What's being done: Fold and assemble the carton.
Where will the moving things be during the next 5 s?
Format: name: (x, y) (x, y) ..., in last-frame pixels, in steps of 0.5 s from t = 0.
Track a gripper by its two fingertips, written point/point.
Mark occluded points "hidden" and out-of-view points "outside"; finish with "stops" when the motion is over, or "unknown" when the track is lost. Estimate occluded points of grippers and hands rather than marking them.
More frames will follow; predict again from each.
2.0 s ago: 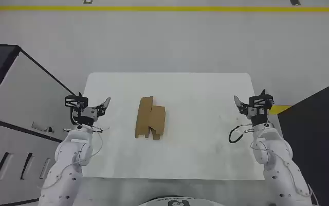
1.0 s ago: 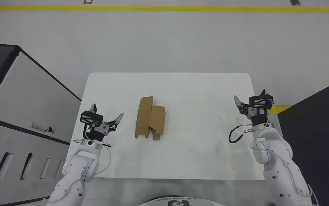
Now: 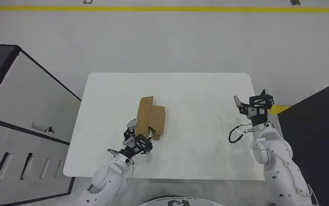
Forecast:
left gripper: (137, 119)/(153, 137) (139, 124)/(153, 140) (140, 125)/(154, 140) (142, 124)/(155, 136) (143, 125)/(153, 134) (144, 126)/(150, 131) (144, 127)/(148, 128) (142, 126)/(146, 128) (139, 126)/(144, 127) (138, 125)/(143, 126) (136, 125)/(142, 126)

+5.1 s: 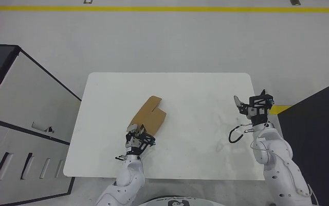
brown cardboard carton: (147, 118) (147, 118) (149, 110) (159, 116) (160, 116) (162, 118) (166, 119) (171, 119) (177, 120) (181, 121) (185, 122)
left gripper: (136, 125)/(142, 126) (137, 126)/(141, 125) (137, 117)/(142, 117) (145, 116)/(150, 116) (146, 115)/(151, 115) (147, 115)/(152, 114) (149, 116)/(154, 114) (154, 116)/(158, 114) (159, 116)/(163, 114) (164, 116)/(167, 114) (167, 117)/(171, 115)
right gripper: (234, 95)/(264, 90) (234, 95)/(264, 90) (234, 95)/(264, 90) (235, 95)/(265, 89) (229, 105)/(254, 90) (219, 124)/(235, 99) (212, 138)/(219, 109) (206, 144)/(210, 116) (201, 147)/(202, 122) (200, 141)/(201, 125) (197, 138)/(200, 124)

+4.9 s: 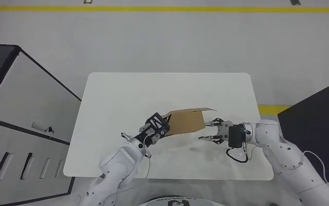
brown cardboard carton: (185, 122) (185, 123) (186, 123) (186, 121) (186, 122) (187, 123) (187, 124) (192, 123) (199, 116) (199, 115) (196, 110)
left gripper: (167, 117)/(171, 115) (168, 117)/(171, 115) (169, 117)/(172, 115) (169, 116)/(172, 114) (169, 117)/(173, 115) (169, 116)/(173, 116) (165, 111)/(174, 118) (151, 104)/(170, 123) (136, 99)/(160, 119) (134, 99)/(158, 118) (134, 100)/(156, 121)
right gripper: (198, 138)/(201, 124) (195, 136)/(198, 125) (192, 133)/(196, 125) (191, 134)/(195, 122) (189, 133)/(194, 123) (190, 131)/(194, 125) (190, 132)/(193, 127) (194, 131)/(196, 127) (203, 124)/(205, 121) (204, 121)/(206, 119) (203, 113)/(205, 112)

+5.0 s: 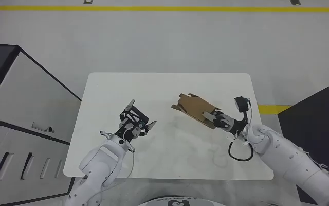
brown cardboard carton: (196, 110) (195, 110) (200, 108) (200, 109) (200, 110) (201, 109) (203, 107) (205, 102) (204, 100) (201, 98) (199, 97)
left gripper: (134, 100)/(156, 121) (134, 100)/(156, 121) (134, 100)/(156, 121) (134, 100)/(156, 121) (134, 100)/(156, 121) (134, 100)/(156, 121) (134, 100)/(156, 121) (134, 100)/(156, 121) (136, 101)/(159, 123) (141, 101)/(164, 124) (147, 99)/(171, 122)
right gripper: (203, 113)/(205, 112) (202, 110)/(203, 111) (208, 105)/(209, 107) (207, 105)/(208, 107) (206, 105)/(207, 108) (206, 103)/(207, 106) (206, 101)/(208, 103) (208, 96)/(210, 99) (208, 94)/(209, 97) (205, 93)/(207, 96) (204, 93)/(206, 95)

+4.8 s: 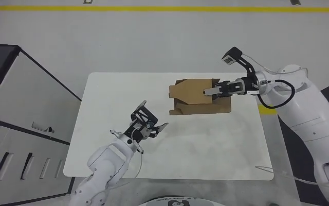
left gripper: (145, 100)/(168, 123) (150, 97)/(176, 119) (152, 95)/(179, 118) (151, 94)/(178, 116) (151, 93)/(178, 116) (152, 92)/(178, 115) (155, 93)/(180, 118) (160, 94)/(182, 123) (166, 97)/(185, 125) (173, 101)/(188, 125) (180, 105)/(192, 125)
right gripper: (204, 92)/(205, 95) (205, 94)/(206, 96) (205, 96)/(207, 98) (205, 101)/(207, 103) (205, 102)/(206, 104) (205, 99)/(206, 101) (203, 95)/(205, 97) (203, 96)/(204, 97) (202, 95)/(204, 97) (202, 94)/(203, 96) (202, 93)/(203, 94)

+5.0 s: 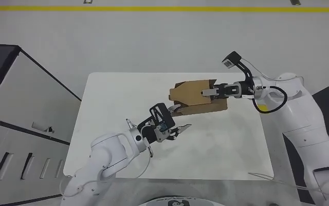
brown cardboard carton: (197, 97) (198, 97) (198, 96) (199, 95) (199, 94) (199, 94) (199, 95) (200, 96) (204, 97) (206, 97) (206, 96)
left gripper: (180, 105)/(192, 125) (184, 107)/(195, 129) (187, 109)/(199, 133) (189, 111)/(201, 135) (188, 111)/(200, 136) (192, 114)/(204, 139) (197, 116)/(208, 141) (192, 113)/(206, 143) (179, 105)/(196, 137) (176, 103)/(191, 130) (181, 106)/(189, 121)
right gripper: (202, 93)/(203, 94) (201, 92)/(202, 93) (200, 91)/(202, 92) (200, 90)/(202, 91) (201, 88)/(203, 90) (201, 88)/(203, 90) (200, 89)/(202, 91) (202, 91)/(203, 92) (207, 90)/(209, 92) (210, 90)/(212, 92) (211, 89)/(212, 91)

